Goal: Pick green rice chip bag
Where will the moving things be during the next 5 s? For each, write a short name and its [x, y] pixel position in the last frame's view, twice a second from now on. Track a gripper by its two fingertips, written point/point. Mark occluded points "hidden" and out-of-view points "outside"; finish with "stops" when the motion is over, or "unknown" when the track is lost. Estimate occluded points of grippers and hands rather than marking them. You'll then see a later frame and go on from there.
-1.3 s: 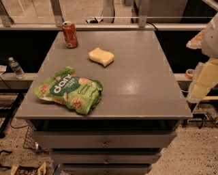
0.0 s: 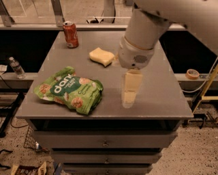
robot gripper: [127, 106]/[114, 64] [124, 105]/[110, 64] [114, 98]/[102, 60] [101, 91]/[95, 56] [89, 88]/[93, 55] [85, 88]/[93, 55] [77, 84]/[90, 54] [67, 81]/[84, 53] [58, 84]/[79, 58] [52, 90]/[77, 64] [51, 93]/[78, 69]

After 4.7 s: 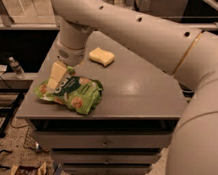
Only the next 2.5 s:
green rice chip bag: [69, 91] [69, 91] [70, 90] [70, 90] [73, 86] [77, 76]
robot gripper: [50, 91]/[79, 66] [52, 93]/[77, 71] [55, 93]/[75, 74] [60, 90]/[73, 76] [64, 83]/[74, 70] [67, 72]/[77, 60]

